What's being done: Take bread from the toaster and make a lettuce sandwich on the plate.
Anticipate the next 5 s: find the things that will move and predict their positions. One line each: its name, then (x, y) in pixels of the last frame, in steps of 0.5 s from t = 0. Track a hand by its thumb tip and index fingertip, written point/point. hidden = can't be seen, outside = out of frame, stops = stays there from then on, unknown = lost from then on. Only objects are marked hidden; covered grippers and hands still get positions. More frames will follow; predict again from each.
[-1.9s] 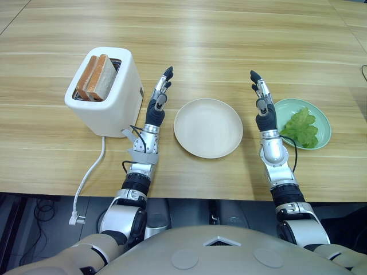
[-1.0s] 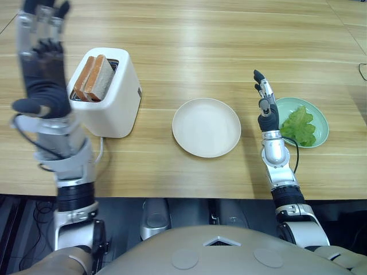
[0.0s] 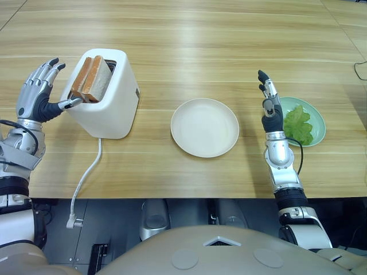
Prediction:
white bread slice: (85, 82) (84, 80) (91, 80) (80, 63) (71, 38) (106, 33) (140, 61) (171, 97) (201, 129) (208, 129) (208, 131)
white bread slice: (98, 82) (98, 82) (103, 81) stops
green lettuce leaf: (296, 126) (295, 126) (296, 127) (298, 128) (298, 128) (300, 128) (301, 127) (301, 125) (302, 122) (302, 121) (300, 120)
left robot hand: (81, 100)/(64, 65) (80, 91)/(72, 76) (88, 91)/(80, 76) (69, 60)/(63, 48) (56, 24)/(45, 11) (80, 3)/(70, 1) (124, 31)/(117, 29) (170, 70)/(165, 66) (213, 106)/(211, 101) (212, 106)/(212, 102) (210, 104)/(211, 96)
right robot hand: (267, 103)/(260, 71) (267, 103)/(260, 71) (268, 103)/(260, 71) (268, 104)/(260, 72) (268, 104)/(260, 72) (275, 101)/(268, 69) (282, 110)/(282, 84) (290, 123)/(295, 104) (297, 135)/(308, 123) (303, 133)/(306, 126) (306, 129)/(308, 121)

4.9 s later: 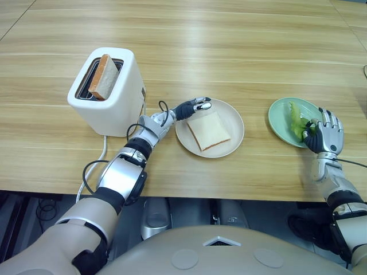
white bread slice: (105, 80) (104, 80) (103, 80) (102, 80) (102, 80) (101, 79) (99, 72) (97, 65) (120, 75) (160, 97) (199, 119)
green lettuce leaf: (301, 122) (298, 112) (261, 104) (215, 115) (203, 123) (200, 128) (201, 128) (202, 128) stops
left robot hand: (210, 105)/(210, 99) (209, 98)/(216, 82) (174, 85)/(182, 42) (87, 66)/(84, 13) (86, 76)/(76, 36) (104, 88)/(89, 62) (98, 73)/(86, 51) (93, 58)/(83, 40) (118, 65)/(111, 49) (163, 86)/(159, 71) (209, 108)/(207, 93)
right robot hand: (305, 132)/(307, 124) (309, 117)/(312, 109) (275, 106)/(276, 98) (228, 113)/(228, 106) (214, 126)/(213, 114) (208, 136)/(208, 118) (208, 136)/(210, 113) (208, 136)/(211, 107) (221, 132)/(226, 99) (243, 125)/(250, 90) (264, 117)/(274, 80)

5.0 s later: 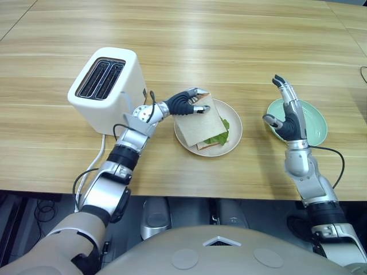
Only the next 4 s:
white bread slice: (208, 131) (208, 132) (210, 134) (211, 135) (213, 135) (214, 134) (215, 133) (211, 124) (207, 115)
white bread slice: (199, 119) (205, 123) (210, 127) (210, 128) (212, 127) (214, 125) (217, 123) (212, 115) (208, 107)
green lettuce leaf: (205, 128) (205, 129) (207, 130) (208, 132) (209, 131) (211, 131) (213, 130) (209, 122) (205, 114)
round beige plate: (208, 127) (209, 128) (210, 130) (210, 131) (211, 131) (212, 131) (213, 132) (209, 123) (204, 114)
left robot hand: (209, 108)/(207, 93) (216, 112)/(214, 99) (219, 115)/(216, 105) (221, 118)/(215, 107) (214, 122)/(210, 111) (204, 128)/(204, 117) (194, 133)/(198, 122) (191, 139)/(194, 129) (188, 145)/(189, 136)
right robot hand: (264, 117)/(274, 80) (243, 159)/(225, 118) (216, 166)/(202, 133) (205, 163)/(198, 133) (213, 158)/(205, 131) (225, 152)/(215, 129) (236, 147)/(224, 128) (227, 148)/(220, 133) (217, 149)/(215, 139)

